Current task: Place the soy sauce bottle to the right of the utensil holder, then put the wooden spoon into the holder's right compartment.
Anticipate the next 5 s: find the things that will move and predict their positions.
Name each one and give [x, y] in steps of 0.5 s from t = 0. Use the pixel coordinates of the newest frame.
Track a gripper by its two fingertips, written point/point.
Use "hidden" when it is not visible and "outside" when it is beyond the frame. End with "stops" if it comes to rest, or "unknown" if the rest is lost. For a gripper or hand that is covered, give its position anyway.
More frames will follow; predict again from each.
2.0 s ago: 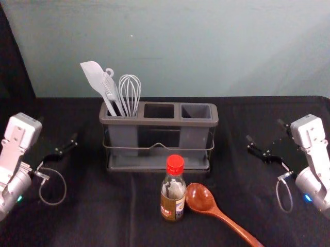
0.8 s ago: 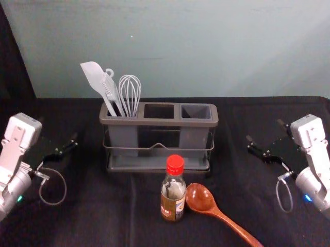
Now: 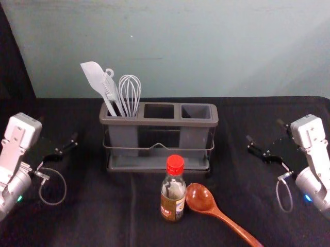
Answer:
soy sauce bottle with red cap: [174, 189] [174, 189] [174, 189] [174, 189] [174, 189] [174, 189] [174, 189] [174, 189] [175, 189] [189, 186] [225, 180]
robot's right gripper: [250, 138]/[280, 122] [257, 133]/[290, 115] [239, 183]/[264, 154] [201, 194]/[219, 160] [175, 190]/[192, 157] [163, 182]/[180, 152] [161, 182]/[178, 151] [163, 178]/[176, 154] [167, 171]/[173, 159] [172, 167]/[179, 156] [219, 162]/[227, 151]

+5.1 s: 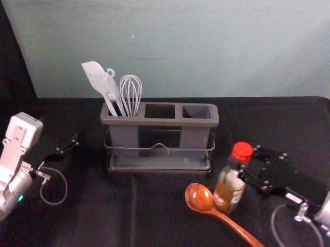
soy sauce bottle with red cap: [232, 179] [235, 160] [237, 141] [238, 126] [232, 124] [227, 125] [226, 127] [227, 129] [228, 130] stops
robot's right gripper: [228, 159]/[236, 149] [258, 129]/[267, 121] [246, 109]/[255, 102] [237, 103]/[245, 97] [229, 102]/[237, 96] [222, 104]/[231, 98] [223, 107]/[231, 101] [223, 109]/[232, 102] [224, 111]/[233, 104] [225, 111]/[234, 104] [227, 112]/[235, 105]

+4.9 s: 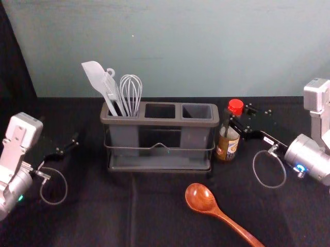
robot's right gripper: [227, 111]/[235, 105] [227, 112]/[235, 105] [222, 115]/[239, 102] [220, 117]/[242, 100] [231, 102]/[256, 84] [237, 97]/[265, 70] [208, 139]/[231, 108] [196, 182]/[216, 156] [195, 198]/[214, 173] [193, 203]/[211, 179] [194, 206]/[212, 182]

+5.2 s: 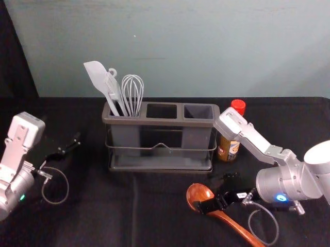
wooden spoon: [218, 213] [218, 213] [218, 213] [218, 213] [218, 213] [218, 212] [218, 212] [219, 205] [219, 187] [217, 164] [217, 133]
robot's right gripper: [195, 206]/[213, 183] [190, 206]/[208, 183] [188, 207]/[206, 183] [186, 207]/[204, 184] [186, 208]/[204, 184] [187, 208]/[204, 184] [188, 206]/[203, 186] [190, 201]/[206, 181] [191, 173]/[209, 152] [193, 156]/[213, 134] [193, 121]/[216, 97]

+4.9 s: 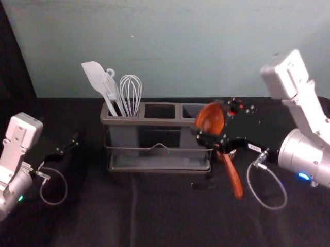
wooden spoon: [218, 141] [214, 103] [209, 65] [200, 52] [190, 55] [188, 73] [195, 93] [199, 105] [201, 113] [202, 117] [204, 120]
robot's right gripper: [193, 129]/[216, 105] [192, 89]/[218, 63] [185, 47]/[213, 23] [177, 33]/[202, 11] [166, 35]/[190, 14] [167, 56]/[190, 35] [180, 77]/[202, 54] [190, 95]/[212, 74] [189, 102]/[211, 82] [188, 104]/[213, 80] [191, 104]/[218, 78]

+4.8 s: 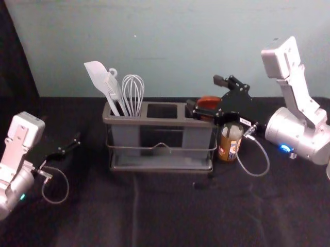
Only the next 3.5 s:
robot's right gripper: [188, 104]/[213, 79] [199, 105]/[232, 81] [225, 125]/[263, 105] [231, 155]/[266, 142] [227, 161]/[260, 148] stops

